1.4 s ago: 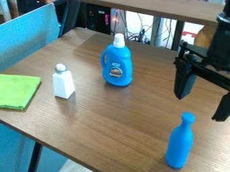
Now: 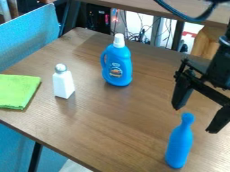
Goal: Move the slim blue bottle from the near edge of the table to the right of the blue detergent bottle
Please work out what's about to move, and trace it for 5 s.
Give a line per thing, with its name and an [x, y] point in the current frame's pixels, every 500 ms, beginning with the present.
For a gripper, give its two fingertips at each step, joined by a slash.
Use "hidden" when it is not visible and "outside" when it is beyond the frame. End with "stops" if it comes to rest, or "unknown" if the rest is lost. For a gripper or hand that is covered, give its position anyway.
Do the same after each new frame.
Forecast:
slim blue bottle: [180, 141] [180, 141] [180, 142] [183, 137] [193, 111] [194, 81] [177, 82] [168, 87] [162, 89] stops
black robot gripper: [176, 109]/[208, 131] [176, 117]/[207, 139] [175, 120]/[200, 138] [180, 120]/[193, 129] [190, 93]/[202, 101] [188, 64]/[199, 69] [171, 66]/[180, 71] [164, 72]/[173, 76] [157, 75]/[169, 80] [151, 70]/[172, 80] [146, 63]/[172, 75]

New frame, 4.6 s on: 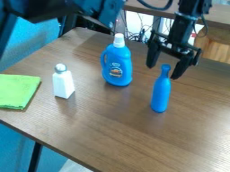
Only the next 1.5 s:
black robot gripper: [150, 68]/[172, 79] [137, 66]/[163, 79] [89, 84]/[119, 102] [34, 79]/[63, 90]

